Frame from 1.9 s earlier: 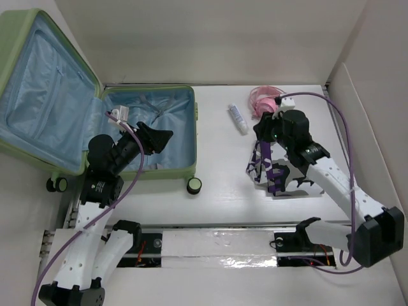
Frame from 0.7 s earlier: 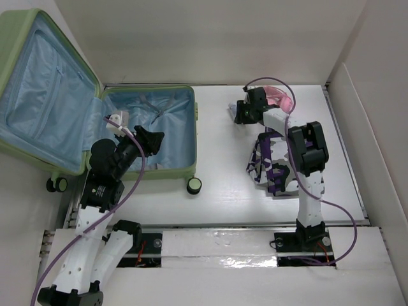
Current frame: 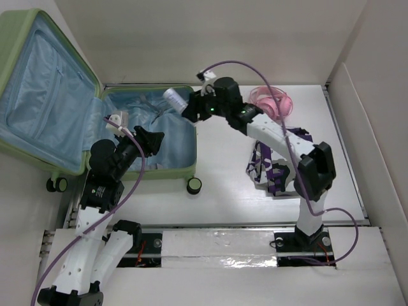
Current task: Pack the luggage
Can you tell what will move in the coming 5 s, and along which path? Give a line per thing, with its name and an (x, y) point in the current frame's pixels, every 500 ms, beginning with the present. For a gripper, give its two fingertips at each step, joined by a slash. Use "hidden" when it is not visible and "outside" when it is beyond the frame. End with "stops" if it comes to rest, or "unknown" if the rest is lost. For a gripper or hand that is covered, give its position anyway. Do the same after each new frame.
white toiletry bottle: (180, 106) (149, 155) (149, 158) stops
pink headphones: (271, 103) (271, 104) (271, 104) (269, 99) (245, 85) (177, 112) (157, 129) stops
purple camouflage garment: (286, 161) (286, 161) (286, 161) (286, 161) (286, 161) (286, 161) (286, 161) (286, 161) (288, 159) (280, 153) (269, 147)
robot's left gripper: (152, 132)/(163, 133) (151, 132)/(162, 133) (151, 132)/(162, 133) (152, 132)/(163, 133) (152, 132)/(162, 133) (148, 132)/(165, 133) (178, 125)/(180, 126) (250, 164)/(267, 171) (263, 176)/(265, 177) (246, 153)/(248, 153) (223, 122)/(237, 121)
robot's right gripper: (184, 113)/(193, 108) (262, 88)/(267, 89) (262, 99)/(280, 98) (259, 102)/(259, 102) (238, 76)/(238, 76) (165, 102)/(176, 99) (268, 93)/(268, 93) (313, 97)/(322, 98) (297, 106)/(307, 105) (290, 108)/(299, 107) (274, 114)/(274, 114)

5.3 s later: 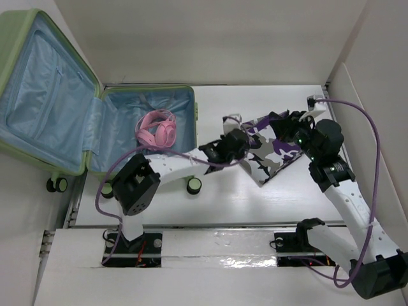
purple camouflage garment: (269, 147) (269, 146) (268, 144) (263, 139) (237, 124) (200, 121) (164, 119) (149, 119) stops
green hard-shell suitcase: (89, 108) (89, 108) (89, 108) (89, 108) (89, 108) (89, 108) (89, 108) (89, 108) (89, 108) (90, 108) (103, 108)
robot's left gripper: (240, 147)/(242, 147) (230, 164)/(252, 159) (245, 155)/(261, 151) (248, 149)/(251, 149) (220, 110)/(223, 110) (139, 114)/(142, 113) (106, 125)/(120, 116) (71, 137)/(72, 135) (52, 178)/(59, 156) (44, 167)/(48, 155) (77, 151)/(80, 148)
robot's right gripper: (270, 120)/(272, 120) (268, 124)/(279, 122) (262, 127)/(271, 125) (256, 137)/(261, 132) (265, 133)/(272, 129) (259, 139)/(266, 138) (254, 143)/(261, 141) (254, 146)/(254, 146) (251, 147)/(252, 147) (244, 152)/(246, 151) (240, 153)/(241, 153)

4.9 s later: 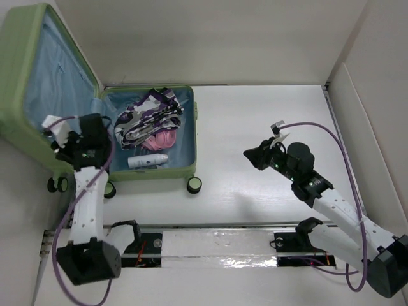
green hard-shell suitcase: (91, 106) (134, 112) (149, 122) (149, 122) (149, 122) (160, 121) (211, 120) (214, 120) (214, 120) (212, 120) (210, 125)
robot's left gripper: (58, 156)/(60, 153) (134, 149)/(155, 147) (198, 159)/(216, 171) (99, 99)/(106, 92) (74, 141)/(79, 133) (98, 155)/(103, 148) (184, 173)/(192, 169) (138, 98)/(150, 84) (129, 93)/(140, 83) (149, 114)/(159, 104) (154, 159)/(164, 149)
robot's right gripper: (243, 152)/(245, 151) (236, 153)/(238, 153) (240, 147)/(240, 147) (239, 147)/(239, 147) (243, 152)/(243, 152) (246, 150)/(246, 150) (271, 144)/(275, 144) (273, 143)/(273, 143) (272, 140)/(272, 140) (265, 129)/(265, 129) (249, 94)/(257, 94)

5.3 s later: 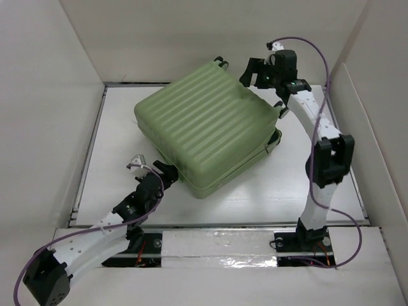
green hard-shell suitcase: (208, 128) (212, 126) (215, 125) (216, 125) (229, 123) (241, 121) (246, 120) (246, 120) (245, 124) (246, 124) (241, 124)
robot's left gripper: (163, 174)/(175, 166) (175, 170)/(187, 164) (167, 164)/(177, 158) (182, 167)/(187, 165) (191, 168)/(195, 167) (205, 164)/(209, 163) (195, 167)/(211, 165) (163, 140)/(175, 131) (164, 77)/(175, 67) (193, 88)/(204, 82) (178, 106)/(188, 100)
robot's right gripper: (241, 79)/(258, 80) (248, 149)/(248, 149) (236, 180)/(242, 176) (231, 178)/(235, 176) (235, 180)/(235, 180) (229, 193)/(229, 193) (212, 180)/(212, 180) (217, 189)/(217, 189) (236, 187)/(236, 187) (286, 161)/(287, 161) (287, 142)/(287, 142)

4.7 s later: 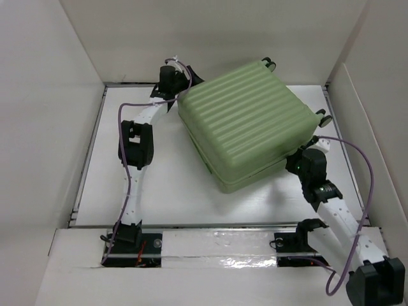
green hard-shell suitcase: (246, 124) (235, 124) (224, 124) (222, 122) (225, 124) (227, 124) (240, 124) (245, 122) (243, 119) (242, 116) (242, 115)
robot's left gripper: (194, 88)/(205, 83) (172, 117)/(181, 109) (163, 128)/(173, 119) (167, 99)/(176, 91) (175, 103)/(184, 96) (145, 117)/(147, 115) (173, 158)/(177, 157) (182, 165)/(188, 164) (176, 146)/(181, 145) (220, 171)/(224, 172) (217, 175)/(231, 177)
robot's right gripper: (289, 156)/(290, 157) (285, 133)/(285, 133) (274, 120)/(278, 121) (284, 115)/(299, 119) (284, 136)/(284, 136) (264, 177)/(266, 176) (258, 182)/(265, 183) (260, 175)/(267, 175) (238, 175)/(244, 174) (235, 167)/(242, 165) (334, 125)/(334, 125)

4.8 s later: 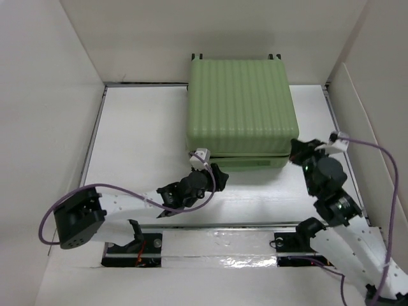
green hard-shell suitcase: (242, 115) (242, 115) (228, 112) stops
robot's left gripper: (218, 173)/(227, 174) (218, 174)/(232, 175) (211, 172)/(225, 172) (198, 169)/(211, 166) (200, 171)/(213, 168) (205, 170)/(217, 168) (211, 165)/(223, 164) (221, 166)/(234, 165) (217, 167)/(230, 166) (142, 143)/(148, 136) (160, 139)/(166, 133)
robot's right gripper: (293, 138)/(293, 138) (311, 140)/(311, 141) (276, 146)/(276, 146) (277, 162)/(280, 163) (267, 164)/(274, 164) (266, 160)/(271, 160) (262, 162)/(262, 162) (255, 169)/(255, 169) (229, 164)/(229, 164) (233, 165)/(233, 165) (231, 167)/(231, 167)

